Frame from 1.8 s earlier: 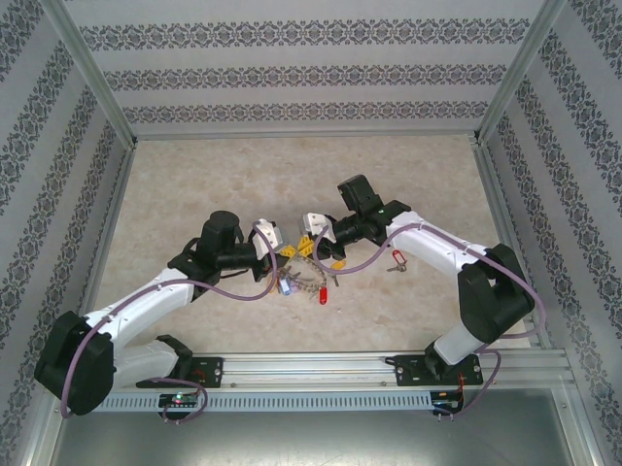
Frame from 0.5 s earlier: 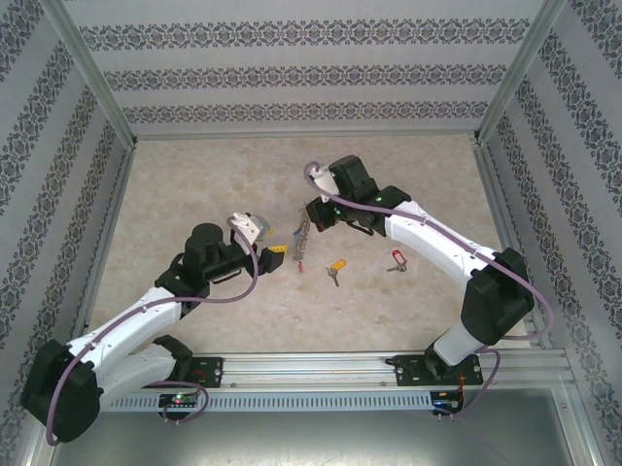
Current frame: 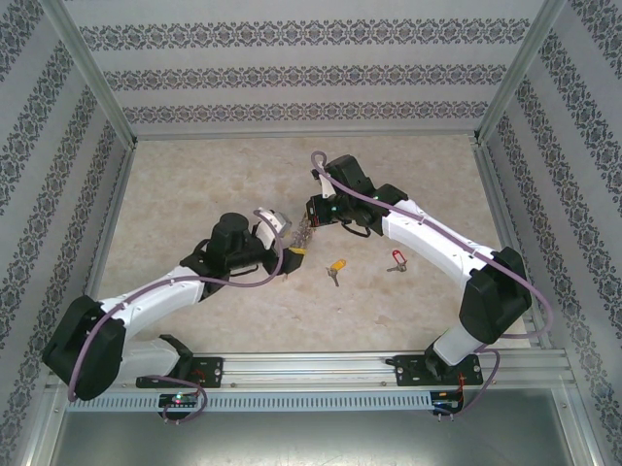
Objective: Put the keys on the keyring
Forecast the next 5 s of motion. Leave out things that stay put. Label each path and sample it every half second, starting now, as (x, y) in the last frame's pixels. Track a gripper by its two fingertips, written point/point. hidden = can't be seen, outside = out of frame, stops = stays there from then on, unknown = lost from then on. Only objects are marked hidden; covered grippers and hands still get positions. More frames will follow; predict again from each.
metal keyring with tagged keys: (300, 239) (298, 241) (299, 243) (300, 249) (300, 250) (301, 253) (302, 259) (303, 265) (303, 271) (304, 275) (304, 280)
robot's left gripper: (291, 233)/(306, 252) (295, 235)/(298, 238) (296, 244)/(296, 244) (296, 250)/(296, 251) (294, 255)/(294, 255) (294, 254)/(294, 254) (295, 254)/(295, 254) (294, 244)/(300, 263) (284, 237)/(291, 251) (298, 250)/(299, 261) (302, 254)/(302, 266)
robot's right gripper: (310, 211)/(311, 211) (307, 219)/(308, 219) (313, 232)/(313, 232) (317, 241)/(317, 240) (319, 248)/(319, 248) (318, 242)/(319, 242) (312, 233)/(312, 233) (308, 237)/(308, 237) (306, 251)/(306, 251) (307, 256)/(307, 255) (306, 256)/(306, 256)

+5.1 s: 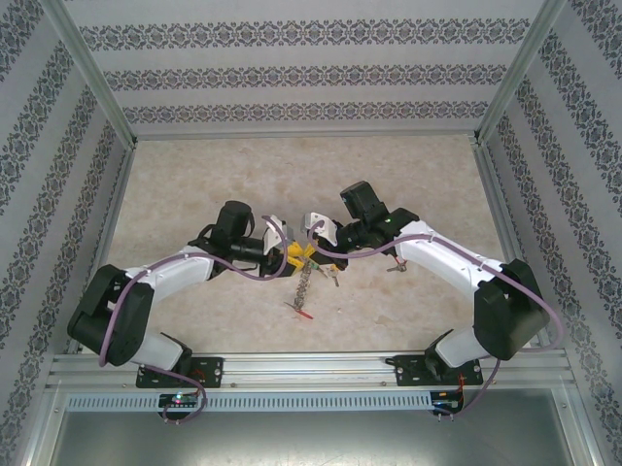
robot's left gripper: (303, 255)/(304, 265) (307, 258)/(307, 258) (304, 256)/(304, 256) (302, 257)/(302, 257) (302, 256)/(302, 256) (301, 255)/(301, 256) (297, 249)/(298, 257) (297, 244)/(298, 254) (299, 243)/(299, 253) (299, 245)/(300, 249) (300, 242)/(301, 248)
robot's right gripper: (306, 256)/(306, 256) (307, 255)/(307, 254) (317, 259)/(318, 249) (311, 261)/(311, 253) (305, 256)/(306, 251) (305, 254)/(305, 253) (307, 253)/(307, 252) (305, 246)/(305, 245) stops

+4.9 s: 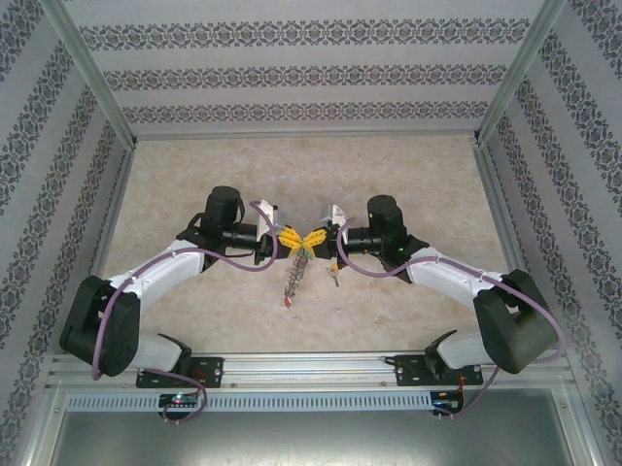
metal keyring with tagged keys: (296, 273) (299, 273) (301, 273) (298, 267) (301, 262) (296, 266) (285, 273) stops
robot's left gripper: (301, 242)/(301, 246) (300, 244)/(300, 247) (300, 243)/(300, 247) (296, 242)/(296, 242) (293, 240)/(293, 240) (287, 245)/(287, 245) (277, 253)/(277, 253) stops
robot's right gripper: (303, 245)/(303, 244) (303, 244)/(303, 244) (302, 243)/(302, 243) (305, 247)/(307, 236) (323, 232)/(330, 225) (338, 259)/(346, 259) (324, 267)/(334, 265) (324, 272)/(334, 268) (329, 268)/(334, 266) stops

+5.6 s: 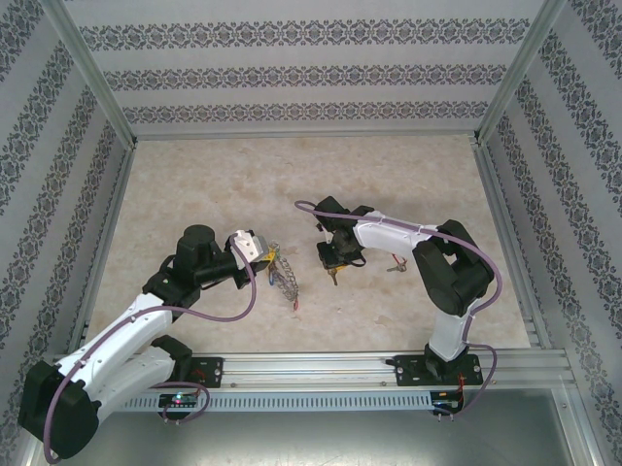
metal keyring with tagged keys: (283, 275) (284, 275) (283, 275) (283, 275) (283, 275) (287, 277) (294, 279) (301, 281) stops
key with yellow tag: (335, 270) (335, 270) (335, 270) (335, 270) (335, 270) (331, 266) (325, 259) (316, 255) (308, 255) stops
robot's left gripper: (274, 253)/(274, 253) (274, 253)/(274, 253) (274, 254)/(274, 254) (274, 254)/(274, 254) (274, 254)/(274, 254) (276, 254)/(276, 254) (289, 260)/(289, 260) (300, 259)/(300, 259) stops
robot's right gripper: (329, 264)/(334, 263) (329, 265)/(334, 264) (330, 265)/(333, 265) (330, 266)/(333, 265) (330, 265)/(332, 264) (332, 262)/(332, 261) (323, 254)/(323, 254) (312, 256)/(312, 256) (305, 256)/(305, 255) (304, 254)/(304, 254) (305, 250)/(305, 249)

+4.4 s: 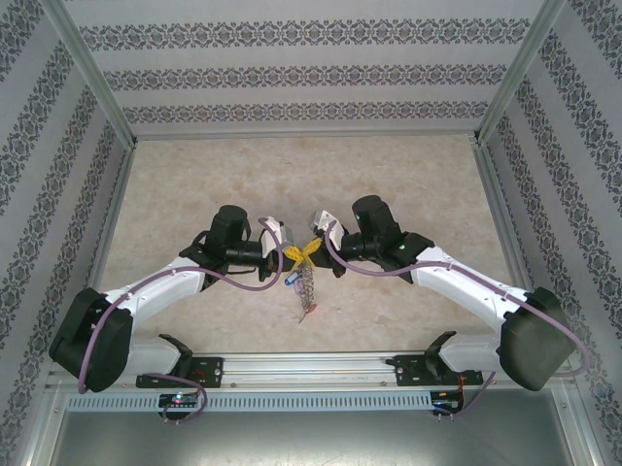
key with yellow tag: (307, 256) (306, 254) (310, 249) (314, 245) (305, 252) stops
robot's left gripper: (303, 259)/(303, 259) (303, 257)/(303, 257) (302, 255)/(302, 255) (302, 257)/(302, 257) (302, 257)/(302, 257) (301, 256)/(301, 256) (300, 254)/(300, 254) (300, 254)/(300, 254) (300, 251)/(301, 254) (299, 248)/(302, 256) (303, 246)/(305, 254)
robot's right gripper: (304, 254)/(304, 254) (304, 251)/(305, 250) (309, 248)/(309, 247) (312, 244)/(312, 243) (303, 251)/(303, 251) (302, 250)/(302, 249) stops

